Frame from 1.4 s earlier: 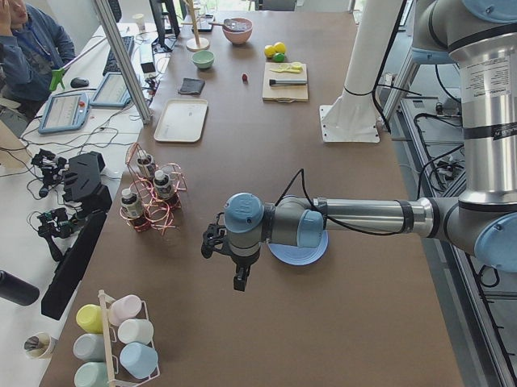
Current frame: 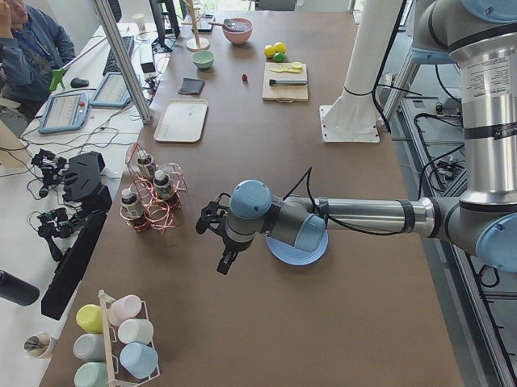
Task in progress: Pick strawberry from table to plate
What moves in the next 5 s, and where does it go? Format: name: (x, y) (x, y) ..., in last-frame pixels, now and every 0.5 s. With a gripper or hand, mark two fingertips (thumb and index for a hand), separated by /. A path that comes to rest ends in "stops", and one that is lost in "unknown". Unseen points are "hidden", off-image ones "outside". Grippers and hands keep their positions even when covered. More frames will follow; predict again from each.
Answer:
blue plate: (297, 237) (297, 237) (297, 237) (297, 237) (297, 236) (298, 235) (298, 233) (295, 217) (279, 187) (262, 157) (245, 127)
left black gripper (near arm): (221, 274)/(224, 269) (230, 279)/(232, 275) (247, 284)/(249, 279) (269, 288)/(271, 282) (283, 286)/(285, 280) (285, 276)/(287, 271) (288, 266)/(289, 261) (284, 245)/(285, 241) (269, 210)/(270, 206) (253, 176)/(254, 172) (237, 142)/(238, 138)

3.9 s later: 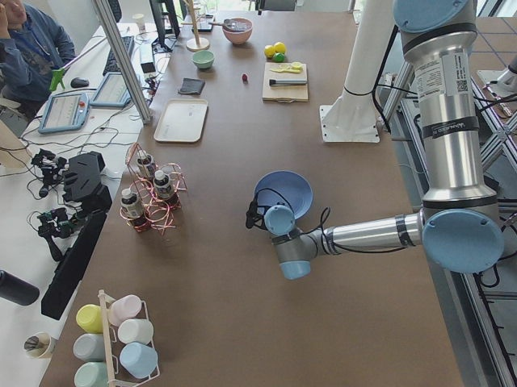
blue plate: (284, 195) (267, 165) (250, 135) (243, 120) (246, 117) stops
left black gripper (near arm): (273, 219)/(275, 215) (257, 185)/(259, 181) (241, 151)/(243, 148) (235, 134)/(237, 130) (239, 132)/(241, 128) (227, 157)/(231, 154) (212, 192)/(218, 192) (196, 228)/(205, 230) (204, 267)/(212, 269) (209, 279)/(217, 281) (211, 281)/(220, 283)
right black gripper (far arm): outside outside outside outside outside outside outside (238, 48)/(239, 46) (240, 67)/(240, 64) (240, 76)/(240, 73) (243, 80)/(243, 77)
seated person's hand: (7, 18)/(4, 5) (8, 16)/(5, 3) (9, 14)/(5, 2) (22, 37)/(20, 30) (45, 82)/(47, 86) outside outside outside outside outside outside

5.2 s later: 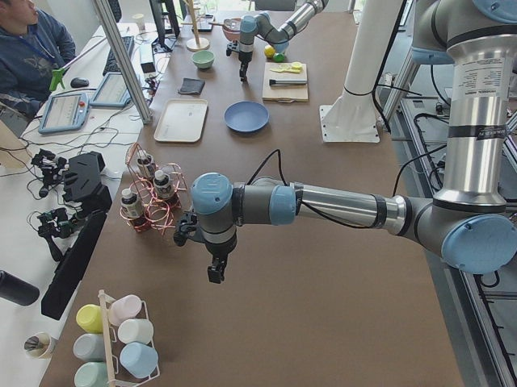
small red strawberry: (245, 78) hidden hidden hidden hidden hidden (245, 125) (240, 127) stops
left black gripper (near arm): (212, 281)/(221, 283) (215, 285)/(223, 286) (219, 288)/(226, 289) (221, 290)/(228, 291) (221, 290)/(229, 292) (223, 292)/(231, 293) (226, 294)/(234, 294) (227, 295)/(235, 295) (231, 297)/(238, 298) stops
right black gripper (far arm): (243, 81)/(243, 78) (242, 87)/(241, 84) (241, 93)/(239, 91) (242, 103)/(239, 101) (244, 116)/(241, 114) (242, 118)/(239, 115) (239, 115)/(236, 111) (230, 92)/(228, 89) (232, 70)/(231, 67) (234, 47)/(233, 44) outside
seated person's hand: outside outside outside outside outside outside (50, 82)/(55, 84) (65, 30)/(75, 25) (57, 58)/(63, 58) (49, 87)/(52, 91) outside

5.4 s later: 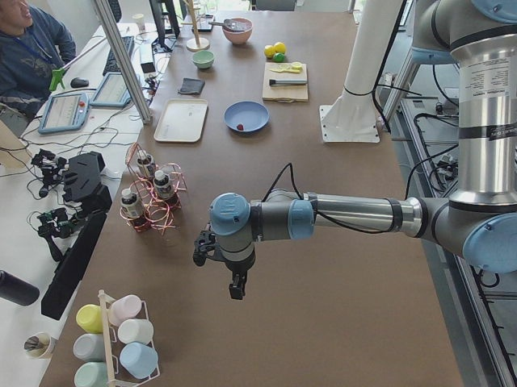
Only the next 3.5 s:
seated person's hand: outside outside (48, 83)/(51, 88) (51, 81)/(55, 85) (54, 79)/(59, 83) (56, 79)/(61, 82) (53, 80)/(57, 83) (53, 80)/(57, 83)

